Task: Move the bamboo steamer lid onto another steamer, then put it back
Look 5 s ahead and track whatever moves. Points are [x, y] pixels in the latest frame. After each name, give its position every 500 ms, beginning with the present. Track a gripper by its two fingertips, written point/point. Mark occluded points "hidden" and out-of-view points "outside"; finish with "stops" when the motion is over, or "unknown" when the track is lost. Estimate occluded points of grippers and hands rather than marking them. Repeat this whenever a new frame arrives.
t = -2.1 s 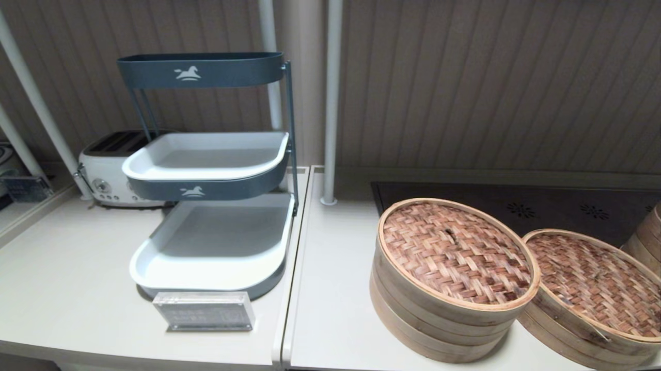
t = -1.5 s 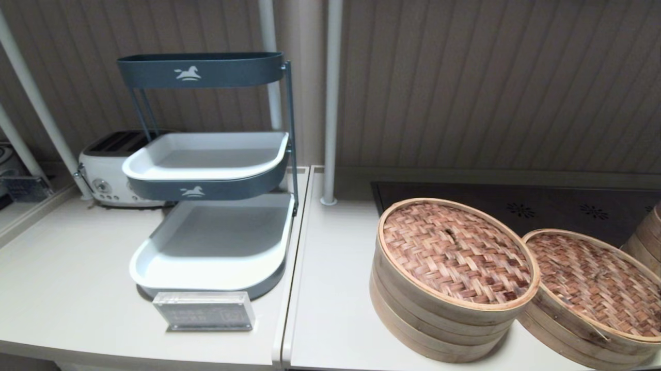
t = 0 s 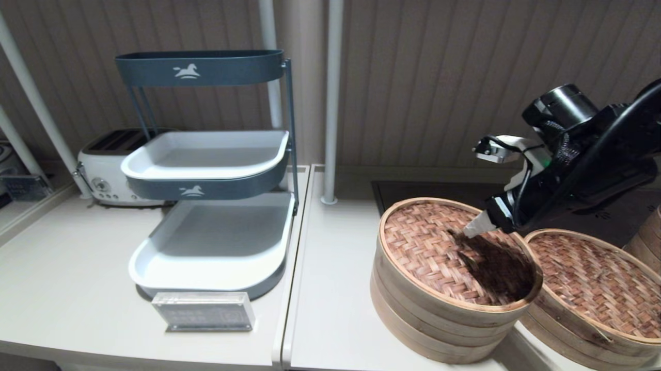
robot's right gripper: [467, 235]/[495, 224] [446, 236]/[484, 223] [438, 238]/[480, 221] [437, 238]/[481, 218] [433, 239]/[477, 219] [440, 239]/[468, 227] [445, 237]/[447, 237] [444, 231]/[446, 231] [446, 218]/[448, 217] [445, 227]/[455, 223] [435, 240]/[465, 227]

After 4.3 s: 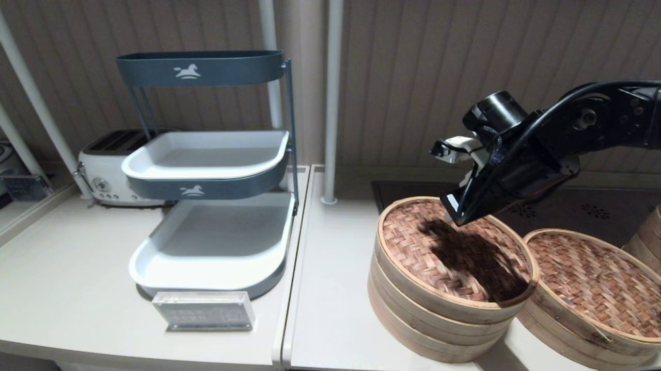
woven bamboo steamer lid: [455, 260] [455, 260] [455, 260] [455, 260] [455, 259] [455, 250] [456, 245] [474, 234] [509, 230] [548, 240] [587, 251]
robot's right gripper: [449, 220]/[450, 220] [436, 236]/[463, 225] [434, 242]/[465, 228] [449, 238]/[450, 237] [447, 232]/[449, 231] [450, 221]/[451, 220] [453, 213]/[454, 212] [471, 201]/[473, 201] [505, 198]/[507, 197] [548, 206]/[550, 206] [586, 219]/[588, 219]

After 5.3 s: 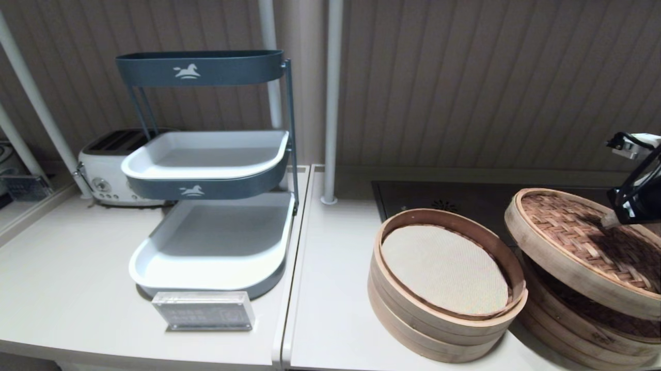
woven bamboo steamer lid: [605, 256] [617, 261] [622, 262] [621, 266] [621, 270] [619, 273] [616, 276] stops
robot's right gripper: [603, 222]/[605, 222] [615, 228]/[618, 228] [620, 230]/[622, 230] [621, 235]/[623, 235] [620, 240]/[622, 240] [617, 243]/[619, 243] [614, 248]/[616, 248] [614, 249]/[617, 249] [616, 254]/[618, 254] stops

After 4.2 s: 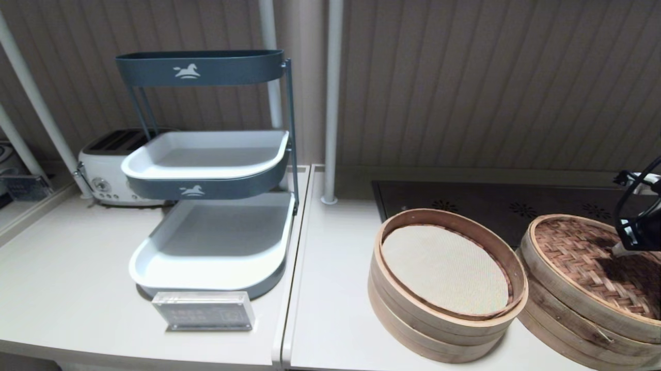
robot's right gripper: [618, 254]/[620, 254] [618, 254]/[621, 254] [616, 256]/[618, 256] [604, 253]/[627, 254] [602, 240]/[650, 240] [655, 223]/outside outside outside outside outside outside

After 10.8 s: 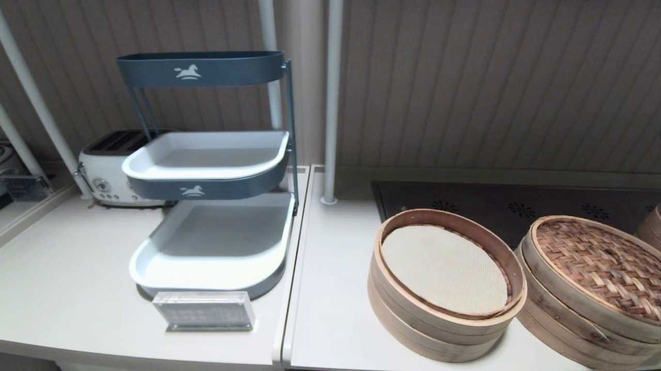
woven bamboo steamer lid: [617, 281] [617, 281] [617, 281] [617, 281] [617, 281] [617, 281] [617, 281] [617, 281] [617, 281] [622, 268] [605, 247]
robot's right gripper: outside [642, 233]/outside [611, 251]/[659, 263] [599, 255]/[655, 269] [594, 253]/[653, 266] [592, 253]/[653, 263] [601, 258]/[639, 265] [615, 264]/[617, 264] [619, 256]/[622, 257] [626, 239]/[629, 239] [602, 220]/[605, 220]

